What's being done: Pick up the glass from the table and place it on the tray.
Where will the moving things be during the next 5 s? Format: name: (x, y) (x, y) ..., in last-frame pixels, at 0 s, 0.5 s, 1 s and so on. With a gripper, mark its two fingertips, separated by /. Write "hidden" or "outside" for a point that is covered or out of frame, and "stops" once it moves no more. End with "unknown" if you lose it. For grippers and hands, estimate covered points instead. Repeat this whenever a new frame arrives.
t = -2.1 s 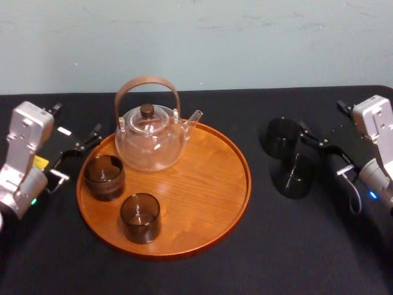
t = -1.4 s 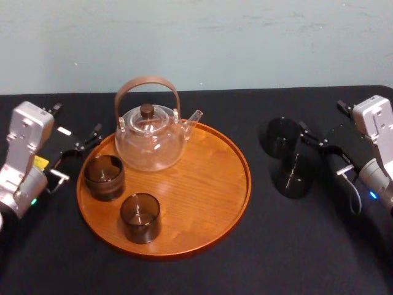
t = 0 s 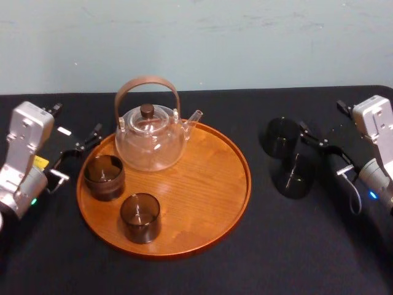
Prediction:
robot's right gripper: (303, 119)/(338, 101) (303, 119)/(338, 101) (303, 119)/(338, 101) (303, 119)/(338, 101) (302, 124)/(338, 103) (291, 146)/(324, 125) (285, 165)/(316, 144) (293, 167)/(325, 148) (296, 175)/(327, 158) (293, 179)/(322, 162) (284, 177)/(313, 160)

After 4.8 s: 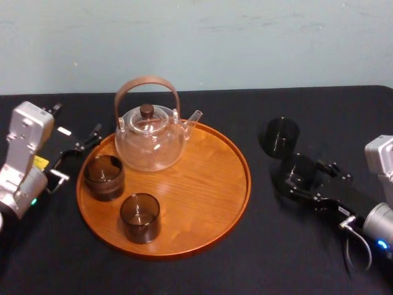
smoky glass cup: (295, 176) (295, 176) (294, 175) (292, 174) (291, 174) (290, 171) (282, 166) (253, 166) (217, 180) (203, 190) (198, 196)
robot's right gripper: (287, 178)/(316, 161) (281, 178)/(309, 162) (276, 177)/(304, 160) (271, 173)/(299, 156) (272, 172)/(298, 157) (274, 170)/(298, 155) (267, 165)/(292, 148) (233, 168)/(257, 147) (196, 183)/(219, 160) (183, 194)/(206, 170) (179, 199)/(201, 175)

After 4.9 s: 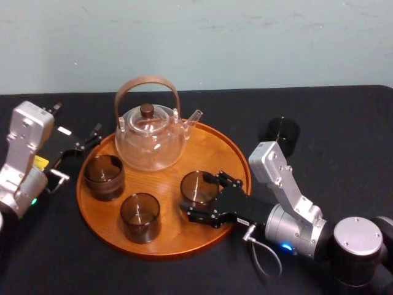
smoky glass cup: (199, 195) (195, 199) (193, 202) stops
robot's right gripper: (180, 198)/(202, 174) (176, 203)/(197, 178) (175, 206)/(197, 182) (175, 207)/(197, 181) (176, 207)/(199, 180) (187, 204)/(211, 176) (230, 194)/(257, 168) (284, 166)/(314, 149) (299, 149)/(330, 136) (292, 140)/(322, 127) (283, 136)/(312, 122)

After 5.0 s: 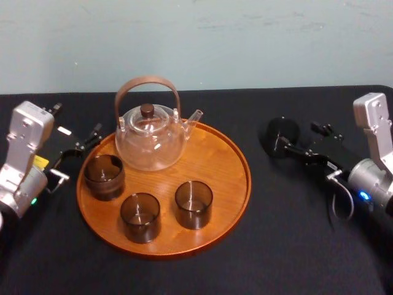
smoky glass cup: (281, 138) (281, 138) (281, 138) (280, 138) (279, 138) (281, 136) (274, 136) (268, 136) (258, 136) (241, 139) (227, 144)
robot's right gripper: (283, 136)/(312, 122) (276, 132)/(304, 119) (269, 133)/(297, 119) (266, 134)/(293, 121) (268, 133)/(293, 121) (269, 131)/(294, 119) (261, 133)/(286, 118) (255, 134)/(279, 117) (246, 134)/(269, 117) (226, 139)/(248, 119) (211, 143)/(233, 123)

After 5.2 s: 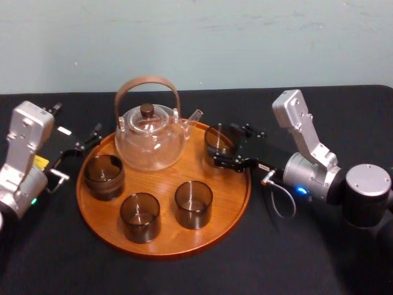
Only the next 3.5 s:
smoky glass cup: (221, 146) (220, 151) (220, 153) (220, 154) stops
robot's right gripper: (208, 145)/(230, 125) (207, 151)/(229, 131) (207, 153)/(229, 133) (207, 153)/(230, 131) (210, 150)/(234, 128) (226, 136)/(252, 113) (265, 132)/(294, 111) (284, 135)/(314, 118)

